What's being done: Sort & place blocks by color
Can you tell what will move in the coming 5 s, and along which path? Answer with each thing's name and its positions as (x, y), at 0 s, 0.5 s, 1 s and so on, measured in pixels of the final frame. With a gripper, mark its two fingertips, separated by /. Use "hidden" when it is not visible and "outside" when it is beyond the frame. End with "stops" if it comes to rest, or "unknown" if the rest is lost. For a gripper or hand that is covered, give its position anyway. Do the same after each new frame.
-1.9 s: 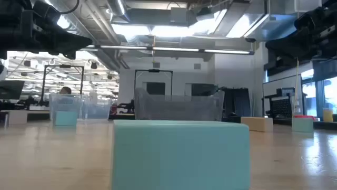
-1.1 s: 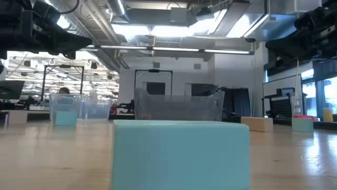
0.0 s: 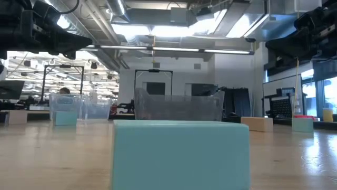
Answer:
light green block: (302, 125) (302, 125) (302, 125) (302, 125) (302, 125) (302, 125) (302, 125) (301, 124) (298, 123) stops
robot's left gripper: (91, 41)/(91, 41) (91, 41)/(91, 41) (93, 43)/(93, 43) (94, 44)/(94, 44) (94, 44)/(94, 44) (87, 46)/(87, 46) (92, 33)/(92, 33) (104, 17)/(104, 17) stops
robot's right gripper: (266, 45)/(265, 46) (263, 42)/(263, 42) (265, 45)/(265, 45) (294, 52)/(296, 53) (295, 68)/(299, 73) (298, 97)/(303, 98) (304, 114)/(309, 114) (298, 120)/(303, 120) (295, 119)/(300, 119) (296, 119)/(300, 119) (295, 119)/(297, 119)

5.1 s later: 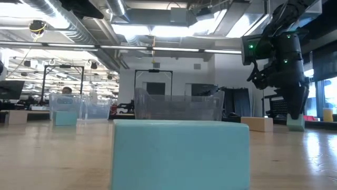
light green block: (295, 122) (292, 124) (291, 125) (291, 125) (291, 125) (291, 125) (292, 125) (291, 124) (289, 122) (287, 122) (286, 122)
robot's left gripper: (104, 17)/(104, 17) (104, 17)/(104, 17) (103, 15)/(103, 15) (103, 14)/(103, 14) (103, 14)/(103, 14) (106, 5)/(106, 5) (110, 5)/(110, 5) outside stops
robot's right gripper: (295, 119)/(298, 119) (298, 115)/(301, 116) (283, 112)/(294, 113) (282, 113)/(296, 113) (281, 113)/(296, 113) (280, 113)/(295, 113) (280, 114)/(296, 114) (280, 124)/(296, 125) (282, 124)/(298, 125) (281, 124)/(297, 125) (281, 123)/(293, 123)

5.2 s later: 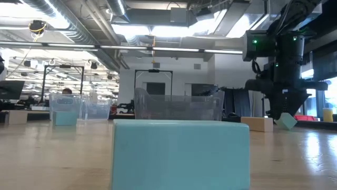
light green block: (285, 121) (281, 121) (279, 121) (280, 124) (280, 124) (281, 124) (275, 120) (260, 109) (225, 72) (199, 78) (198, 112)
robot's left gripper: outside outside outside outside outside outside outside (118, 0)/(118, 0) (115, 3)/(115, 3) stops
robot's right gripper: (282, 123)/(292, 123) (273, 117)/(280, 117) (274, 115)/(277, 115) (271, 116)/(281, 116) (274, 116)/(286, 117) (274, 120)/(287, 121) (277, 131)/(289, 133) (249, 111)/(256, 112) (218, 64)/(221, 68) (194, 83)/(195, 87) (194, 112)/(194, 113)

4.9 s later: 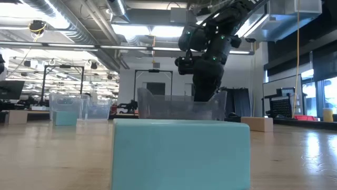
light green block: (199, 110) (195, 118) stops
robot's left gripper: (114, 0)/(114, 0) (114, 0)/(114, 0) outside outside (74, 7)/(74, 3) (78, 42)/(78, 38) (78, 82)/(79, 82) (79, 102)/(79, 102) (72, 109)/(71, 110) (74, 111)/(73, 112) (69, 124)/(67, 126)
robot's right gripper: (194, 112)/(194, 113) (183, 97)/(185, 102) (177, 47)/(176, 56) (187, 12)/(184, 24) outside/(190, 10) outside/(196, 10) outside outside stops

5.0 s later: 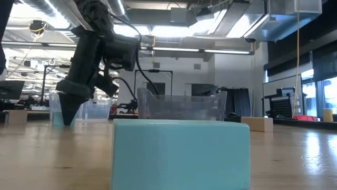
teal block: (64, 119) (69, 102) (116, 58) (161, 74) (167, 107) (171, 111) (174, 115) stops
robot's left gripper: (69, 124)/(67, 126) (79, 113)/(79, 113) (129, 61)/(129, 61) (174, 76)/(174, 76) (176, 108)/(176, 108) (180, 108)/(181, 107) (178, 83)/(179, 83) (139, 51)/(141, 50) (109, 49)/(111, 48) stops
robot's right gripper: outside outside outside outside outside outside outside outside outside/(239, 11) (243, 34)/(245, 40) (255, 66)/(261, 70)

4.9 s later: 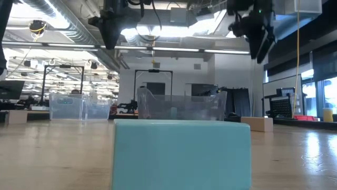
tan block: (257, 124) (257, 124) (257, 124) (257, 124) (255, 120) (247, 99) (238, 78) (222, 49) (220, 46) (218, 43) (217, 42)
robot's left gripper: (109, 49)/(111, 49) (109, 50)/(111, 50) (109, 50)/(111, 50) (109, 50)/(111, 50) (109, 50)/(111, 50) (109, 50)/(111, 50) (110, 50)/(112, 50) (163, 37)/(165, 35) (166, 38)/(168, 36) (166, 38)/(168, 37) (162, 46)/(165, 43)
robot's right gripper: (253, 60)/(259, 64) (253, 77)/(260, 86) (256, 87)/(267, 96) (251, 101)/(260, 106) (255, 129)/(262, 128) (256, 132)/(259, 131) (246, 94)/(248, 93) (218, 51)/(220, 51) (217, 49)/(219, 48) (217, 48)/(219, 47) (215, 47)/(216, 46)

